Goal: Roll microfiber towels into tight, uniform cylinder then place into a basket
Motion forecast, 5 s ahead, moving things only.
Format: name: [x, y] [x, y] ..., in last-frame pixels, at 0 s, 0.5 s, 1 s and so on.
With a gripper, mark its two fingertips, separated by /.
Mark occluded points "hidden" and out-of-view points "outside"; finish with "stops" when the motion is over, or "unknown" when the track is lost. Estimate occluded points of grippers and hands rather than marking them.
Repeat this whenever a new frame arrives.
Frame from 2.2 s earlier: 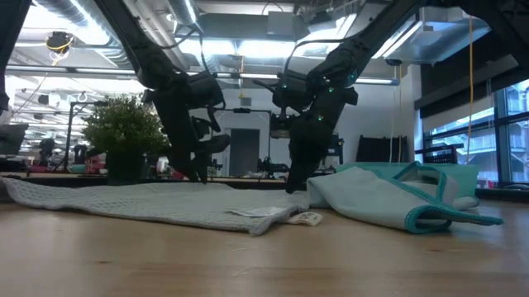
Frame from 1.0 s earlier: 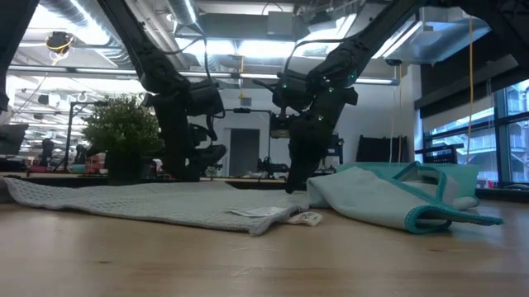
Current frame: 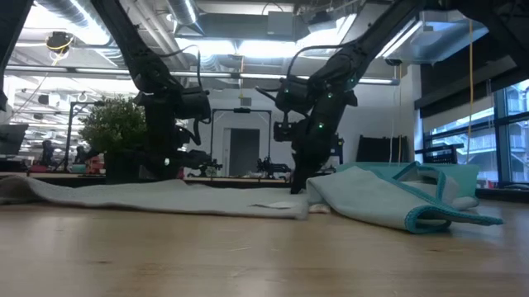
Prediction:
gray waffle towel: [172, 197] [197, 196] [198, 196] [198, 196] [198, 196] [198, 196] [198, 196] [194, 195] [189, 195] stops
robot's left gripper: [165, 187]/[171, 188] [162, 187]/[169, 189] [186, 154]/[192, 154] [148, 127]/[154, 126] [52, 138]/[62, 136] [54, 191]/[66, 189] [41, 208]/[52, 208] [43, 197]/[43, 197] [23, 153]/[23, 153] [31, 154]/[32, 154] [32, 153]/[32, 153]
robot's right gripper: [295, 195]/[295, 195] [312, 198]/[313, 197] [310, 196]/[311, 196] [320, 180]/[319, 181] [315, 170]/[314, 172] [315, 170]/[314, 172] [314, 169]/[314, 172] [317, 158]/[315, 162] [318, 130]/[310, 135] [274, 118]/[265, 122] [257, 145]/[248, 148]

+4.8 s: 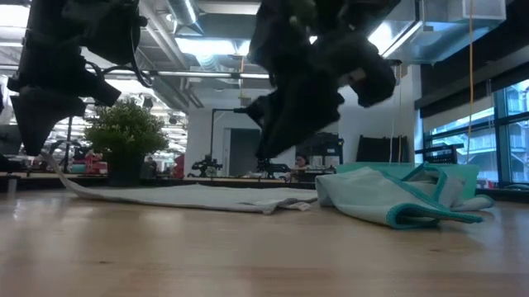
gray waffle towel: [185, 196] [185, 196] [185, 196] [191, 184] [196, 173] [202, 169] [209, 171] [219, 175] [236, 177] [244, 176] [247, 179]
robot's left gripper: [31, 153]/[31, 153] [32, 153]/[32, 154] [32, 154]/[32, 154] [27, 152]/[27, 152] [60, 113]/[60, 113] [90, 113]/[90, 113] [107, 116]/[107, 116] [147, 124]/[147, 124] [169, 132]/[169, 132] [176, 143]/[176, 143] [183, 146]/[183, 146]
robot's right gripper: [271, 150]/[261, 153] [268, 158]/[253, 162] [273, 223]/[260, 218] [273, 217]/[272, 217] [282, 140]/[282, 140] [296, 142]/[296, 143] [302, 150]/[302, 150] [308, 155]/[308, 155] [318, 157]/[318, 157] stops

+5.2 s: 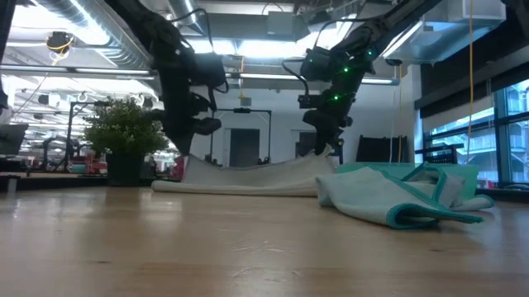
gray waffle towel: [248, 180] [250, 185] [250, 188] [247, 189] [234, 189] [223, 188] [223, 188] [225, 188] [227, 187] [223, 188] [220, 189]
robot's left gripper: [187, 154]/[187, 154] [187, 156]/[188, 157] [188, 159]/[193, 160] [183, 187]/[189, 188] [143, 189]/[148, 191] [158, 159]/[163, 160] [157, 175]/[162, 177] [151, 188]/[155, 190] [149, 191]/[153, 192] [173, 172]/[177, 172] [152, 197]/[156, 198]
robot's right gripper: [317, 153]/[317, 153] [317, 154]/[318, 154] [308, 152]/[313, 152] [305, 161]/[310, 166] [312, 174]/[317, 176] [292, 149]/[297, 154] [276, 172]/[279, 177] [286, 182]/[291, 184] [289, 178]/[294, 181] [268, 142]/[269, 149] [293, 184]/[296, 186]

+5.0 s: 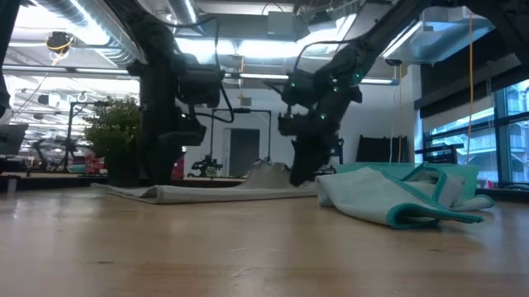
robot's left gripper: [152, 197]/[156, 198] [150, 201]/[153, 201] [192, 166]/[196, 164] [222, 163]/[225, 162] [232, 181]/[236, 180] [238, 180]/[242, 180] [246, 171]/[249, 171] [231, 168]/[235, 169] [253, 139]/[255, 137] [268, 167]/[270, 166] [258, 177]/[261, 177]
robot's right gripper: [293, 184]/[296, 186] [295, 184]/[299, 185] [286, 170]/[290, 173] [286, 172]/[288, 174] [291, 176]/[293, 179] [295, 189]/[297, 191] stops

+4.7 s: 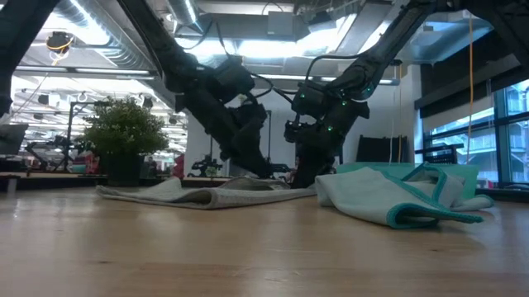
robot's left gripper: [267, 174]/[269, 174] [252, 176]/[255, 177] [240, 186]/[244, 186] [244, 163]/[248, 164] [212, 164]/[214, 164] [189, 192]/[189, 193] [187, 195]/[188, 196] [182, 198]/[183, 196] [201, 168]/[203, 167] [191, 139]/[192, 137] [166, 136]/[166, 135]
robot's right gripper: [292, 190]/[294, 192] [292, 190]/[294, 192] [292, 190]/[294, 192] [292, 189]/[294, 192] [293, 190]/[295, 192] [288, 181]/[291, 184] [290, 175]/[286, 180] [290, 184]/[289, 184] [287, 177]/[284, 178] [294, 152]/[286, 153] [327, 172]/[314, 174]

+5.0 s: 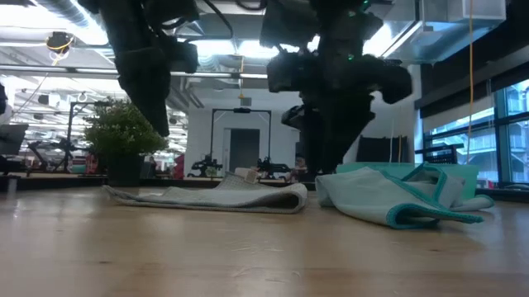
gray waffle towel: [220, 196] [220, 196] [220, 196] [220, 197] [219, 197] [217, 194] [217, 180] [230, 179] [241, 184] stops
robot's left gripper: [166, 136]/[166, 135] [166, 135]/[165, 134] [168, 134]/[168, 133] [169, 134]/[168, 133] [168, 134]/[168, 133] [168, 134]/[168, 133] [150, 139]/[149, 139] [141, 140]/[141, 140] [144, 141]/[144, 141] [146, 142]/[147, 142] [154, 141]/[156, 141]
robot's right gripper: [327, 172]/[314, 174] [299, 167]/[285, 168] [299, 188]/[284, 186] [303, 196]/[288, 195] [305, 222]/[297, 219] [279, 202]/[279, 202] [252, 157]/[252, 157] [259, 144]/[259, 144] [290, 170]/[290, 170] [291, 174]/[292, 174] [289, 153]/[297, 156]

